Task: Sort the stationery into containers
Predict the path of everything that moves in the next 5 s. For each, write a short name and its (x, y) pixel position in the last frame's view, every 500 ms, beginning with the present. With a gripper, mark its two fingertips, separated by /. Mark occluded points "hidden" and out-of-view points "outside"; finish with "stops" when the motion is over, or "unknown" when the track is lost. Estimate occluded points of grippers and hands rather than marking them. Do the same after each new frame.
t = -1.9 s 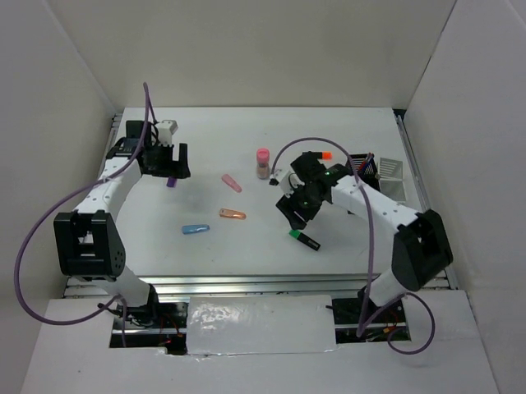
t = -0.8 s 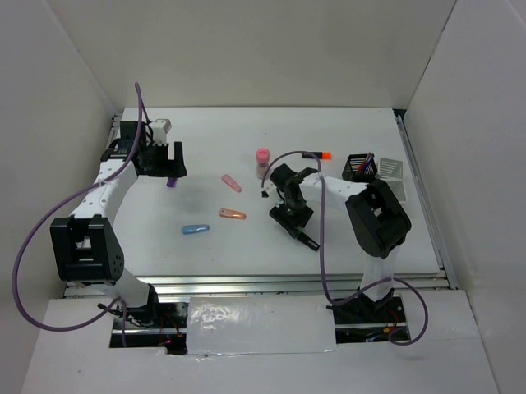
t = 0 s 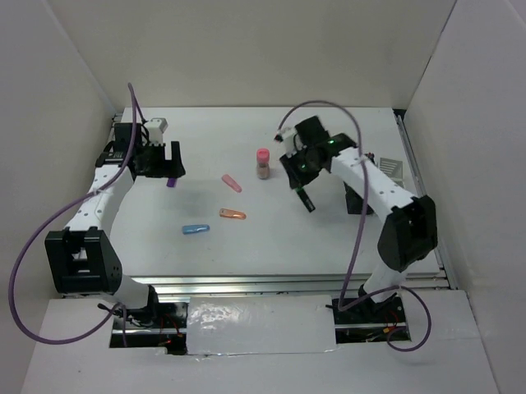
green-capped black highlighter: (304, 198) (370, 148) (398, 138) (400, 147) (396, 156) (392, 172) (391, 173) (391, 173) hidden (391, 173) (391, 173)
purple-capped black highlighter: (173, 176) (173, 176) (173, 176) (173, 176) (173, 176) (173, 176) (173, 176) (174, 178) (178, 182) (192, 175) (208, 202)
robot's left gripper: (160, 170)/(184, 171) (171, 167)/(194, 169) (173, 167)/(197, 170) (169, 167)/(193, 169) (159, 170)/(183, 169) (158, 177)/(182, 177) (160, 168)/(180, 169) (170, 167)/(180, 167) (177, 172)/(184, 171) (196, 166)/(201, 163) (213, 193)/(220, 190)
robot's right gripper: (293, 187)/(298, 183) (370, 129)/(377, 129) (407, 122)/(415, 124) (409, 130)/(415, 133) (401, 142)/(407, 145) (392, 145)/(404, 150) (379, 125)/(392, 128) (352, 125)/(366, 123) (296, 158)/(311, 138) (269, 187)/(272, 163) (239, 216)/(229, 198)

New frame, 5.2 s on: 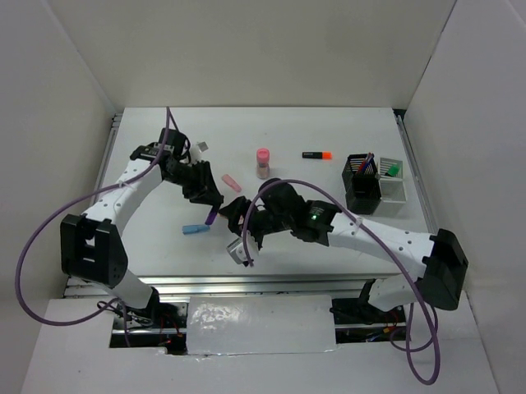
purple-capped black highlighter: (214, 213) (213, 217) (211, 219) (215, 218) (294, 168) (377, 138) (398, 147) (393, 156) (387, 167) (384, 171) hidden
robot's left gripper: (216, 203)/(223, 200) (215, 209)/(222, 206) (216, 209)/(222, 206) (211, 209)/(228, 202) (180, 156)/(199, 148) (209, 151)/(229, 157) (211, 151)/(230, 159) (212, 152)/(231, 161) (230, 133)/(244, 147) (267, 137)/(277, 148) (232, 134)/(243, 145)
robot's right gripper: (230, 228)/(219, 213) (226, 236)/(213, 223) (213, 230)/(204, 222) (208, 225)/(205, 223) (257, 162)/(258, 157) (402, 119)/(407, 120) (402, 132)/(406, 133) (400, 140)/(405, 142) (392, 142)/(404, 147) (347, 118)/(367, 111) (306, 130)/(316, 126)

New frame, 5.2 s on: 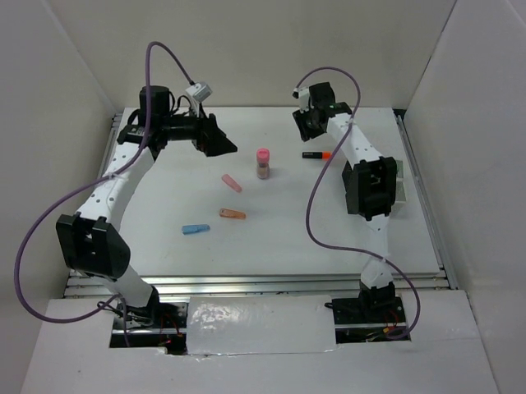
orange-capped black highlighter: (316, 155) (316, 155) (316, 155) (318, 158) (320, 162) (320, 162) (320, 162) (320, 162) (320, 162) (318, 162) (313, 172)
robot's left gripper: (226, 136)/(237, 148) (220, 145)/(231, 154) (217, 148)/(229, 156) stops
robot's right gripper: (304, 138)/(312, 134) (314, 139)/(317, 138) (315, 148)/(317, 146) (313, 153)/(315, 151) (308, 165)/(310, 163) (307, 153)/(317, 151) (310, 162)/(324, 162) (313, 165)/(327, 166) (311, 165)/(323, 166) (314, 166)/(320, 167) (309, 177)/(314, 177)

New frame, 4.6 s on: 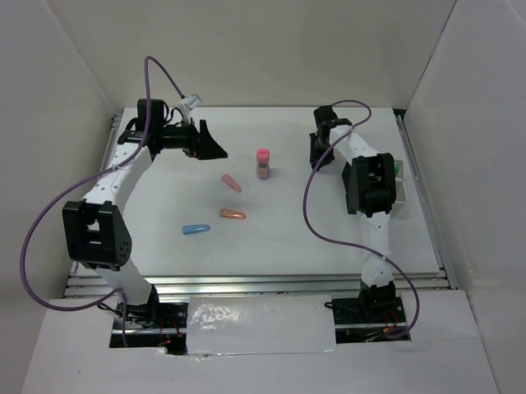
orange-capped black highlighter: (318, 162) (312, 176) (307, 205) (296, 176) (277, 180) (273, 184) (269, 166) (265, 165) (263, 165) (260, 181) (263, 189)
robot's left gripper: (216, 150)/(227, 154) (216, 149)/(226, 153) (211, 151)/(222, 158) (232, 169)/(241, 173) (252, 172)/(258, 172) (257, 171)/(263, 171) (256, 175)/(264, 174) (261, 165)/(266, 164) (266, 166)/(268, 166) (259, 176)/(260, 177) (268, 191)/(267, 194)
robot's right gripper: (314, 166)/(320, 167) (307, 179)/(313, 179) (307, 216)/(313, 215) (301, 188)/(307, 184) (279, 192)/(285, 186) (276, 195)/(281, 189) (270, 178)/(276, 173) (266, 180)/(272, 175) (264, 177)/(270, 173) (288, 153)/(299, 146) (269, 179)/(272, 168)

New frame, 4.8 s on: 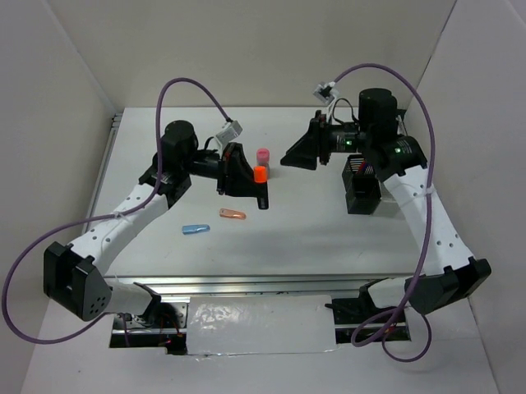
orange-capped black highlighter: (261, 187) (265, 192) (268, 194) (289, 181) (338, 163) (398, 151) (398, 156) (396, 168) (393, 172) hidden hidden
robot's left gripper: (266, 190)/(265, 193) (271, 196)/(270, 200) (274, 197)/(272, 201) (273, 187)/(271, 206) (239, 159)/(249, 170) (222, 159)/(240, 164) (215, 159)/(234, 165) (212, 165)/(230, 171) (214, 173)/(224, 180) (184, 210)/(194, 223) (182, 224)/(190, 238)
robot's right gripper: (280, 160)/(286, 153) (267, 183)/(268, 172) (262, 182)/(263, 178) (272, 170)/(273, 168) (366, 142)/(370, 142) (411, 136)/(415, 137) (404, 145)/(407, 146) (392, 149)/(404, 154) (365, 137)/(376, 138) (333, 164)/(344, 160) (333, 166)/(345, 162)

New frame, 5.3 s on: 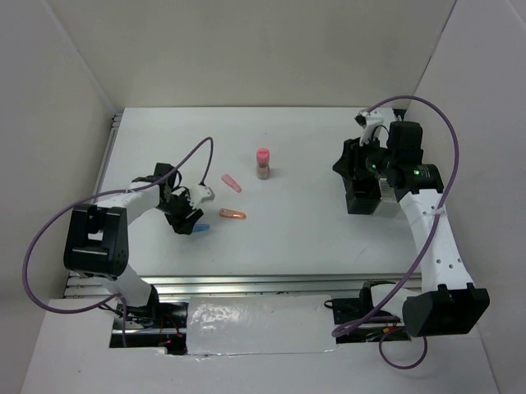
translucent blue cap: (196, 229) (208, 221) (242, 197) (252, 198) (261, 191) (275, 184) (377, 178) (399, 186) (399, 189) hidden hidden
robot's left gripper: (185, 220)/(191, 233) (197, 220)/(200, 227) (230, 197)/(234, 204) (241, 200)/(244, 208) (244, 195)/(247, 203) (237, 184)/(248, 208) (224, 180)/(239, 199) (226, 186)/(240, 204) (228, 196)/(237, 213) (229, 203)/(234, 220) (229, 208)/(230, 215)
robot's right gripper: (333, 167)/(345, 162) (320, 172)/(332, 171) (281, 177)/(292, 178) (262, 193)/(271, 192) (258, 197)/(263, 197) (269, 190)/(270, 190) (376, 175)/(379, 175) (404, 193)/(407, 193) (394, 192)/(405, 189) (378, 169)/(392, 164) (356, 166)/(370, 162)

